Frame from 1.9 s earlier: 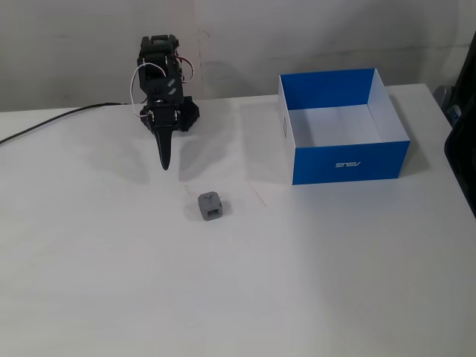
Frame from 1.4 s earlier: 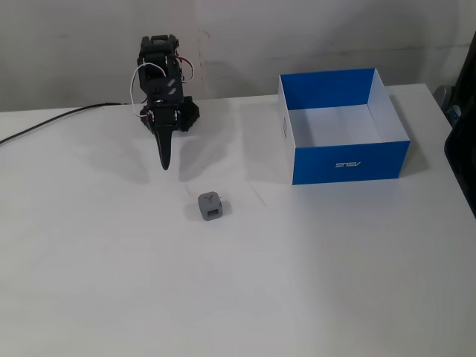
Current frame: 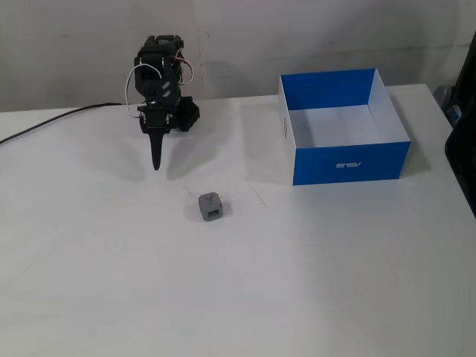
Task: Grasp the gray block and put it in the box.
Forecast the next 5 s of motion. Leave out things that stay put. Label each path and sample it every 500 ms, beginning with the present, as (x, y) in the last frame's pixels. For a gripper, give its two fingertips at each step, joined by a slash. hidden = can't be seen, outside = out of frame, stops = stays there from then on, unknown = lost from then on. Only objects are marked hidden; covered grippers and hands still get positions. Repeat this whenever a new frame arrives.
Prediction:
black gripper: (156, 168)/(156, 170) (166, 149)/(169, 152) (176, 151)/(185, 158) (187, 158)/(201, 171) (190, 168)/(206, 184) (191, 176)/(208, 194) (192, 184)/(209, 204) (193, 193)/(210, 213) (193, 194)/(207, 213) (195, 195)/(208, 212) (197, 196)/(210, 212)

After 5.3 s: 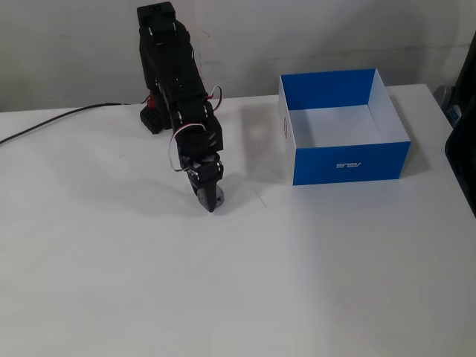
gray block: (211, 196) (210, 195) (220, 177) (238, 148) (256, 118) (274, 103) (292, 91) (299, 128) (298, 134) stops
black gripper: (199, 197)/(211, 212) (199, 198)/(210, 211) (209, 181)/(222, 192) (227, 154)/(243, 160) (244, 126)/(264, 129) (263, 112)/(284, 111) (282, 102)/(303, 97) (285, 106)/(313, 96) (277, 109)/(287, 106) (256, 121)/(260, 120) (216, 132)/(220, 132)

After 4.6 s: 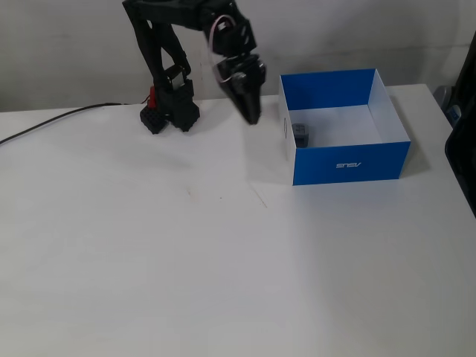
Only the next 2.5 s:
black gripper: (251, 123)/(255, 123) (208, 134)/(211, 135) (171, 146)/(173, 147) (158, 160)/(158, 162) (154, 170)/(154, 172) (158, 169)/(159, 171)

